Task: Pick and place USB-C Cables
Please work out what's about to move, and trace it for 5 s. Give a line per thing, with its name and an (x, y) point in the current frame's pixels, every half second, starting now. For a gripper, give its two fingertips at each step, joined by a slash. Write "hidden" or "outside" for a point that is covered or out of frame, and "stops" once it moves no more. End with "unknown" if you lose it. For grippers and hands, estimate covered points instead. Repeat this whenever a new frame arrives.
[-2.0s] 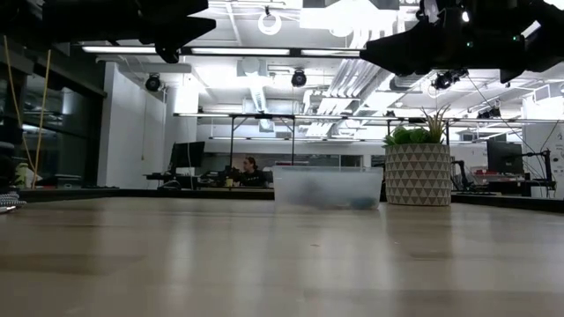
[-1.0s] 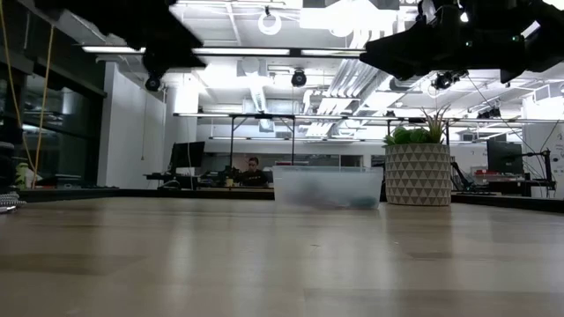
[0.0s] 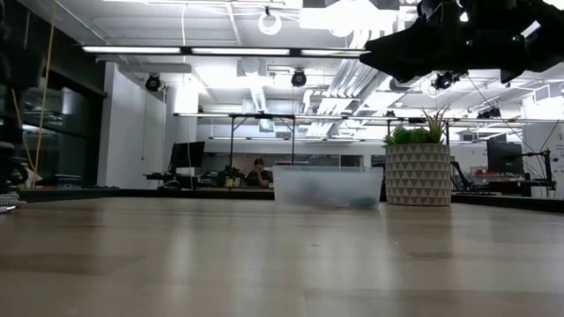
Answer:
coiled black-and-white braided USB-C cable: (5, 202) (5, 202) (55, 196) (195, 84) (250, 39) (249, 37) (248, 35) (313, 119) (327, 167) (319, 190) (320, 193)
robot's left gripper: outside outside (18, 211)/(18, 211) (207, 56)/(207, 56) (247, 30)/(247, 29) (251, 23)/(251, 23) (253, 29)/(253, 29) (316, 123)/(316, 123) (321, 162)/(321, 162) (319, 163)/(322, 165) (304, 96)/(311, 92)
robot's right gripper: (364, 47)/(360, 57) (364, 47)/(360, 58) (364, 48)/(360, 60) (365, 49)/(360, 61) (365, 49)/(360, 60) (365, 49)/(360, 60) (365, 48)/(360, 59) (367, 20)/(362, 34) (367, 26)/(361, 40) (366, 27)/(361, 39) (369, 15)/(364, 28)

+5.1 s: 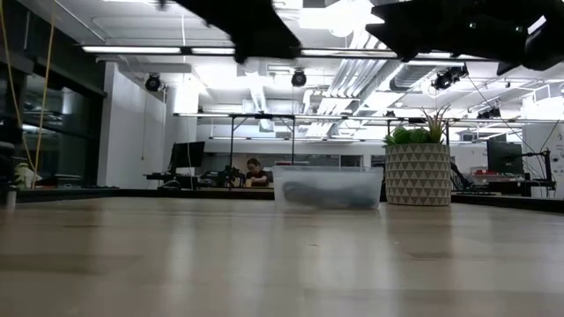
robot's left gripper: (296, 64)/(301, 57) outside outside outside outside outside outside outside outside outside outside
robot's right gripper: (370, 12)/(365, 26) (372, 5)/(367, 23) (373, 3)/(366, 24) (373, 3)/(366, 25) (368, 30)/(362, 52) (372, 39)/(364, 59) (405, 36)/(394, 57) (431, 40)/(422, 55) (442, 48)/(442, 48) (439, 54)/(438, 55) (439, 54)/(439, 55)

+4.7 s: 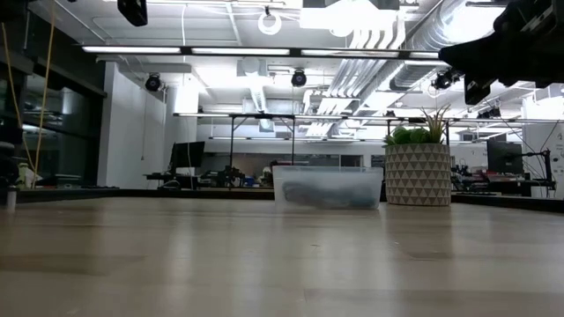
robot's left gripper: outside (177, 5)/(177, 5) (154, 36)/(154, 36) (137, 67)/(137, 67) stops

